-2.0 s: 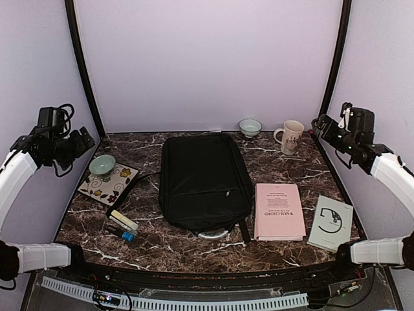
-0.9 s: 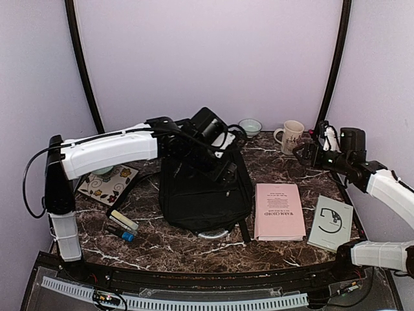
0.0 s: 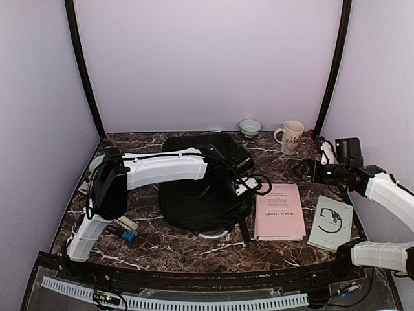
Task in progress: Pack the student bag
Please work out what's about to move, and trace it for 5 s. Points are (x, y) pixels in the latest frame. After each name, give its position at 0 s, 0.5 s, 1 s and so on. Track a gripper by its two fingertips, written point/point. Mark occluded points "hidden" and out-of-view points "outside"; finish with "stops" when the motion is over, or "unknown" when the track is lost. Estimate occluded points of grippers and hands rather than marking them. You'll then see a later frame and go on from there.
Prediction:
black backpack: (204, 183) (201, 179) (198, 173) (194, 168) (190, 169) (190, 170) (190, 169) (190, 168) (196, 166) (201, 165) (205, 165)
robot's left gripper: (231, 204)/(239, 218) (231, 206)/(231, 207) (230, 194)/(230, 194) (222, 174)/(223, 174) (214, 180)/(214, 180) (212, 179)/(212, 179) (212, 177)/(212, 177) (210, 176)/(210, 176) (223, 171)/(223, 171) (237, 164)/(237, 164) (242, 151)/(247, 151)
robot's right gripper: (294, 169)/(313, 172) (294, 170)/(313, 173) (291, 173)/(309, 174) (263, 191)/(275, 178) (248, 190)/(255, 177) (237, 187)/(241, 177) (235, 182)/(236, 179) (236, 177)/(236, 177) (240, 185)/(240, 185) (242, 183)/(242, 183) (243, 181)/(243, 181)

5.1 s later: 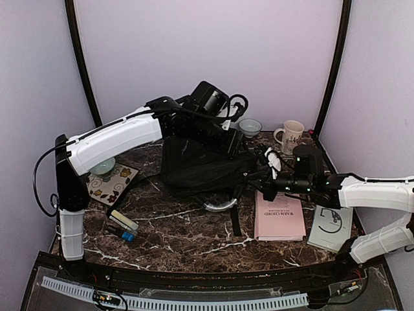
black backpack: (206, 165) (206, 165) (206, 166) (207, 166) (209, 164) (210, 163) (213, 165) (213, 166) (206, 171) (198, 176) (196, 176)
robot's left gripper: (232, 148)/(247, 152) (204, 161)/(219, 170) (216, 172)/(227, 179) (221, 171)/(222, 171) (226, 163)/(227, 163) (231, 160)/(231, 160) (233, 161)/(234, 161) (230, 156)/(230, 156) (217, 165)/(217, 165) (205, 169)/(205, 169) (203, 170)/(204, 171)
robot's right gripper: (245, 179)/(245, 179) (246, 180)/(246, 180) (246, 181)/(246, 181) (246, 179)/(246, 179) (242, 170)/(242, 170) (233, 170)/(233, 170) (240, 173)/(240, 173) (254, 181)/(264, 161) (257, 173)/(263, 153) (241, 176)/(242, 160) (226, 172)/(226, 163)

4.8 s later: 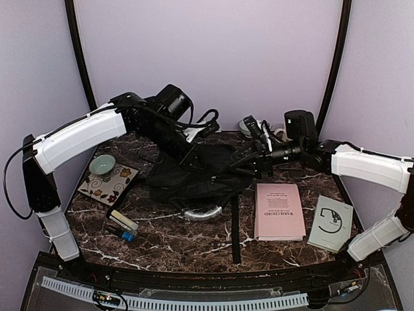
black backpack: (198, 176) (194, 177) (192, 176) (188, 169) (184, 161) (182, 163) (183, 163) (188, 164) (196, 167) (205, 170) (217, 173)
robot's left gripper: (205, 170)/(206, 170) (202, 170)/(202, 171) (201, 171)/(201, 171) (194, 144)/(205, 149) (162, 143)/(177, 143) (165, 170)/(180, 169) (172, 168)/(182, 167) (182, 165)/(183, 165) (179, 167)/(179, 167) (161, 169)/(161, 169) (180, 171)/(180, 171)
robot's right gripper: (231, 170)/(231, 159) (222, 174)/(222, 163) (217, 170)/(218, 166) (219, 164)/(219, 164) (194, 151)/(194, 150) (188, 158)/(188, 157) (190, 157)/(190, 156) (192, 157)/(192, 157) (197, 158)/(198, 158) (219, 164)/(219, 163) (211, 172)/(221, 153)

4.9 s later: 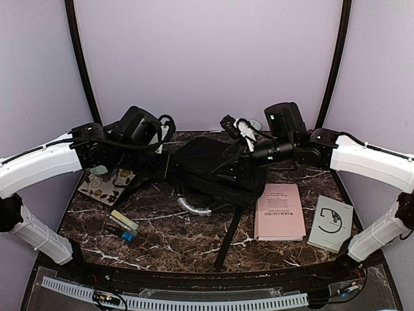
black backpack: (216, 173) (220, 172) (220, 173) (218, 176) (217, 175) (216, 174) (211, 173) (211, 174) (214, 179) (209, 183) (208, 180)
robot's left gripper: (177, 170)/(177, 170) (190, 167)/(190, 167) (184, 165)/(184, 165) (161, 171)/(161, 171) (164, 169)/(164, 169) (167, 169)/(167, 169) (141, 168)/(141, 168) (150, 171)/(150, 171) (155, 167)/(155, 167) (164, 160)/(164, 160) (163, 158)/(163, 158)
robot's right gripper: (213, 175)/(223, 156) (194, 168)/(206, 155) (199, 165)/(199, 165) (197, 167)/(197, 166) (198, 166)/(198, 166) (200, 167)/(201, 167) (195, 165)/(195, 165) (204, 169)/(204, 169) (201, 166)/(205, 155) (189, 167)/(196, 151) (167, 184)/(180, 165)

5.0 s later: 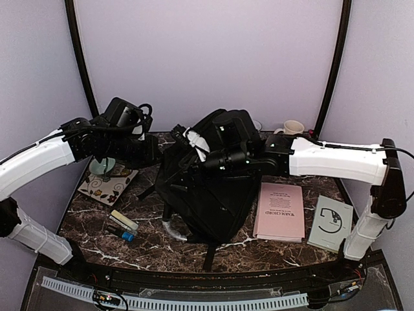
black backpack: (208, 179) (199, 179) (188, 178) (193, 176) (197, 176) (199, 182) stops
robot's left gripper: (163, 159)/(163, 159) (153, 161)/(153, 161) (141, 170)/(141, 170) (145, 177)/(145, 177) (148, 181)/(153, 182) (130, 191)/(148, 189) (111, 197)/(138, 193) (180, 173)/(200, 174) (239, 199)/(255, 198) (255, 207)/(270, 205) (254, 210)/(269, 207)
robot's right gripper: (166, 186)/(179, 167) (161, 190)/(167, 180) (164, 187)/(164, 186) (183, 183)/(183, 183) (183, 183)/(184, 183) (183, 185)/(196, 165) (220, 174)/(238, 156) (278, 168)/(300, 168) (296, 193)/(313, 202) (290, 205)/(299, 212) (295, 203)/(295, 204)

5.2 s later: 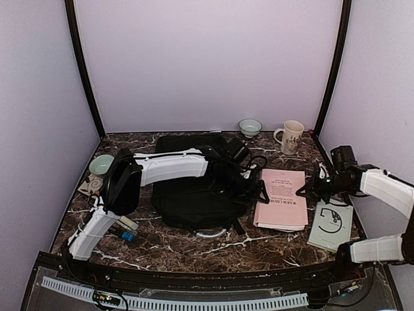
black backpack: (199, 182) (199, 182) (199, 182) (199, 182) (199, 182) (199, 182) (199, 182) (199, 182) (199, 182) (203, 178) (210, 172)
pink book: (281, 201) (277, 167) (269, 157) (257, 128) (249, 107) (246, 105) (247, 103) (264, 118) (277, 137) (283, 149) (285, 162)
robot's left gripper: (251, 205)/(267, 202) (247, 155)/(261, 147) (254, 151)/(259, 147) (246, 129)/(250, 125) (231, 104)/(233, 99) (229, 99)/(230, 94) (214, 120)/(220, 107) (205, 179)/(221, 190) (203, 208)/(211, 222) (202, 210)/(203, 214) (222, 177)/(222, 177)
robot's right gripper: (298, 194)/(298, 194) (294, 164)/(294, 164) (285, 153)/(285, 153) (279, 125)/(283, 141) (277, 115)/(277, 138) (272, 108)/(268, 119) (270, 112)/(269, 117) (285, 122)/(287, 126) (293, 142)/(296, 145) (296, 148)/(298, 152) (299, 162)/(302, 166)

